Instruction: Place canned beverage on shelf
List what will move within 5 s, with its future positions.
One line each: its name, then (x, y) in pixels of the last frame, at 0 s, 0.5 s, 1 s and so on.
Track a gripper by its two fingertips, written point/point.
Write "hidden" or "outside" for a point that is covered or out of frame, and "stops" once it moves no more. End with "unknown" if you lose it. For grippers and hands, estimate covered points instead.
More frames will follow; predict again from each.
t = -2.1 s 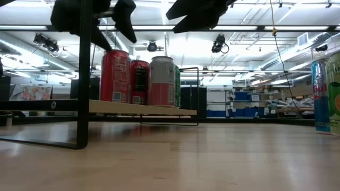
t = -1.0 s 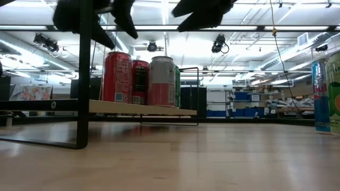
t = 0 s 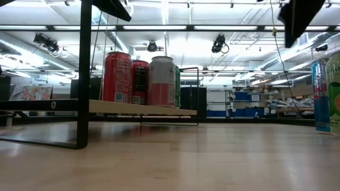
blue and silver Red Bull can: (325, 96) (325, 96) (325, 96) (315, 93) (270, 77) (234, 58) (197, 38) (177, 29) (169, 27) (161, 25) (150, 24)
robot's left gripper: (130, 20)/(116, 12) (129, 21)/(115, 14) (128, 22)/(114, 16) (121, 16)/(104, 8) (110, 13)/(94, 1) (116, 15)/outside (152, 21)/outside (165, 33)/(164, 15) (164, 34)/(163, 21) (159, 38)/(158, 29) (153, 36)/(148, 30)
robot's right gripper: (294, 39)/(288, 49) (315, 63)/(312, 68) (336, 78)/(331, 82) (327, 83)/(323, 86) (270, 66)/(269, 74) (213, 38)/(213, 49) (195, 20)/(196, 32) (175, 4)/(177, 20) outside/(172, 16) outside/(167, 2) outside

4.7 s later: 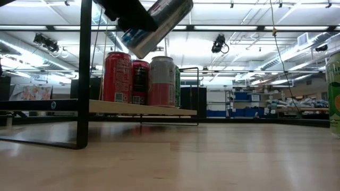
blue and silver Red Bull can: (158, 24) (145, 24) (143, 21) (143, 15) (143, 7) (143, 8) (149, 10) (149, 32) (148, 55) (151, 66) (152, 72)
robot's left gripper: (158, 37)/(157, 29) (148, 37)/(142, 31) (148, 34)/(143, 26) (151, 25)/(148, 14) (153, 16)/(148, 0) (153, 18)/(147, 3) (144, 25)/(138, 6) (129, 3)/outside outside stops
robot's right gripper: outside outside outside/(186, 15) outside/(159, 13) outside/(144, 4) outside/(141, 1) outside/(145, 0) (135, 6)/(146, 19) (129, 47)/(142, 53) (133, 56)/(145, 61) (136, 61)/(147, 67)

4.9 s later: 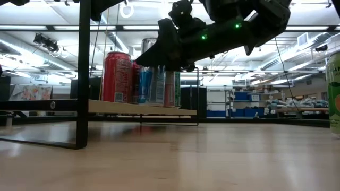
robot's left gripper: outside outside outside outside outside outside (125, 2)/outside (124, 2)/outside (124, 5)/outside stops
robot's right gripper: (136, 61)/(147, 66) (133, 69)/(145, 76) (126, 60)/(140, 66) (119, 46)/(136, 51) (123, 47)/(141, 50) (121, 21)/(138, 25) (142, 2)/(151, 16) (212, 36)/(209, 56) (335, 42)/(294, 70) outside/(329, 67) outside

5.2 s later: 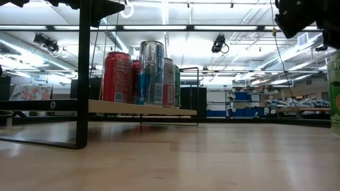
red cola can: (117, 78) (117, 78) (117, 78) (117, 78) (117, 78) (117, 78) (117, 78) (114, 78) (110, 77) stops
blue and silver Red Bull can: (151, 73) (151, 73) (151, 73) (151, 73) (151, 73) (151, 73) (151, 73) (149, 73) (144, 72) stops
lime green can: (339, 93) (295, 72) (251, 50) (204, 29) (167, 20) (154, 23) (148, 18) (130, 21) (109, 11) (106, 1) (110, 0)
wooden shelf with black frame: (108, 102) (108, 102) (108, 102) (108, 102) (108, 102) (108, 102) (108, 102) (105, 102) (98, 101) (95, 101) (95, 101)
robot's left gripper: (124, 7)/outside (124, 7)/outside (121, 4)/outside (131, 18)/outside (155, 21)/outside (152, 42)/(140, 21) (146, 46)/(137, 31) (137, 50)/(126, 38) (120, 36)/(103, 17) (126, 20)/(109, 0) (131, 5)/outside
robot's right gripper: outside outside (269, 48)/(269, 66) (199, 16)/(203, 37) (162, 6)/(170, 31) (148, 7)/(156, 30) (143, 1)/(152, 25) outside/(167, 15) outside/(156, 19) outside/(143, 8) outside

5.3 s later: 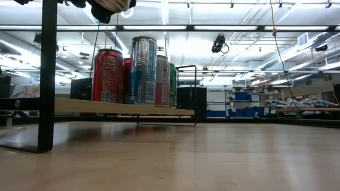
lime green can: (113, 0) (120, 0) (123, 1) (113, 8) (102, 32) (110, 65) (111, 64) (112, 63) (113, 62) (114, 63) (119, 65)
robot's left gripper: (134, 1)/outside (134, 0)/outside outside outside outside stops
robot's right gripper: outside outside outside outside/(121, 4) (83, 4)/(114, 29) (90, 47)/(120, 60) (91, 48)/(123, 61) (89, 29)/(121, 44) (88, 17)/(120, 30) (89, 17)/(119, 24) (100, 29)/(127, 32)

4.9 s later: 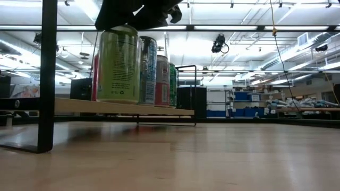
robot's left gripper: outside outside outside outside outside outside outside (76, 7)/outside (77, 8)/outside (82, 25)/(70, 9) (82, 31)/(66, 16)
robot's right gripper: (99, 29)/(127, 31) (99, 7)/(127, 13) outside/(164, 9) (197, 5)/(206, 22) (225, 20)/(232, 38) (239, 35)/(244, 50) (252, 38)/(253, 55) (259, 31)/(257, 49) (266, 16)/(261, 34) (264, 25)/(260, 41) (261, 32)/(262, 48)

